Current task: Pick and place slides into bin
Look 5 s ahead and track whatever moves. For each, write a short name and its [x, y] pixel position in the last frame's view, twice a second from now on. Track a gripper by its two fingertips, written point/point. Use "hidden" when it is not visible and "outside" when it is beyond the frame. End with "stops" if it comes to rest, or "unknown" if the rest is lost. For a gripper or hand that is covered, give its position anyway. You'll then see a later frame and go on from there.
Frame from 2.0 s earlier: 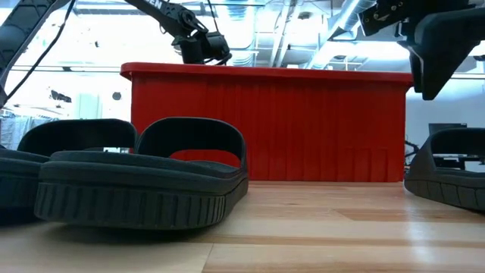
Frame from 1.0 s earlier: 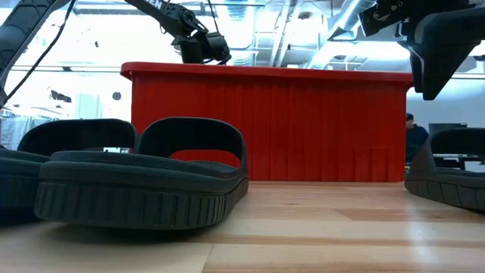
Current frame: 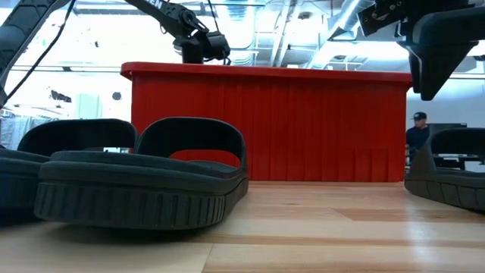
robot's left gripper: [196, 109]/[196, 117] [196, 51]/[204, 52] outside outside outside outside outside outside outside stops
robot's right gripper: [426, 101]/[419, 94] [417, 100]/[413, 92] [401, 100]/[403, 97] [369, 91]/[378, 95] [373, 91]/[384, 97] outside outside outside outside outside outside

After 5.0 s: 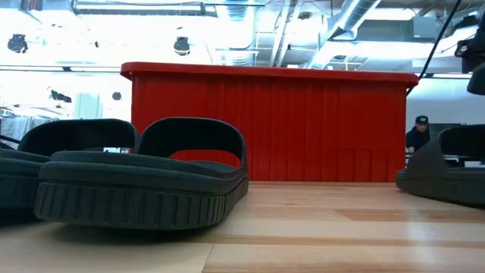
black slide sandal: [464, 168] [452, 140] [417, 42] [368, 18] [332, 1] [343, 1] [349, 0] hidden hidden hidden hidden
robot's right gripper: outside outside [436, 55]/[436, 55] [352, 23]/[352, 23] outside outside outside outside outside outside outside

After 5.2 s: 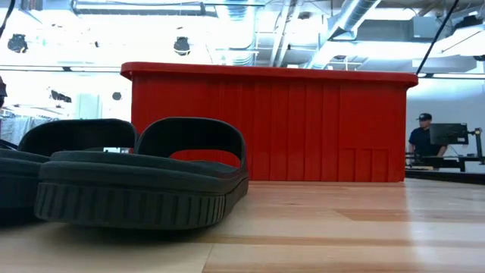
black slide sandal: hidden hidden [308, 1] [267, 10] [233, 31] [224, 50] [226, 62] [226, 74] hidden hidden hidden
robot's left gripper: outside outside outside outside [217, 2]/[218, 0] [215, 30]/[215, 29] [225, 43]/[225, 42] [230, 63]/[229, 62] [231, 76]/[231, 75] [234, 94]/[234, 93] [234, 111]/[234, 110]

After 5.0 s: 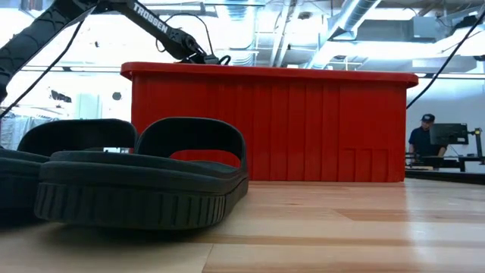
robot's left gripper: [234, 111]/[234, 110] [234, 117]/[234, 117] [231, 120]/[231, 119] [230, 123]/[230, 122] [234, 123]/[234, 122] [232, 125]/[231, 125] [231, 126]/[230, 126] [231, 126]/[230, 126] [231, 126]/[230, 126] [230, 120]/[229, 121] [216, 56]/[217, 54]

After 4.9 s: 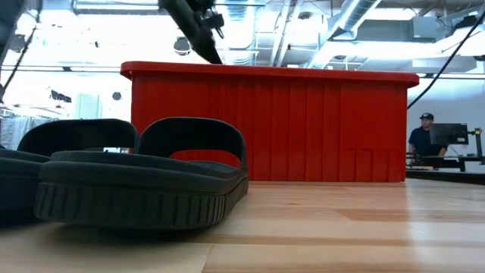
robot's left gripper: [222, 70]/[223, 69] [193, 18]/[194, 14] [172, 6]/outside outside outside outside [54, 41]/[40, 36] [82, 35]/[73, 25] [66, 146]/[61, 148] [63, 127]/[57, 128] [72, 97]/[64, 101]

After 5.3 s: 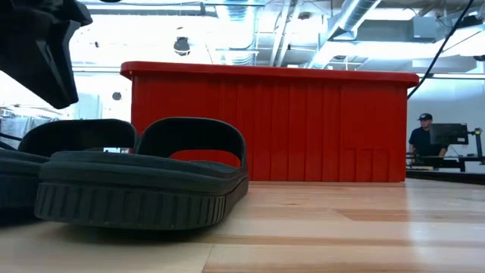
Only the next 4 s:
black slide sandal: [47, 168] [49, 168] [49, 161] [49, 150] [51, 103] [100, 36] [191, 9] [216, 4] [226, 1]
robot's left gripper: [76, 103]/[69, 107] [68, 134]/[60, 141] [91, 132]/[86, 139] [88, 136]/[87, 137] [45, 88]/[44, 88] [87, 6]/[87, 5] outside outside outside

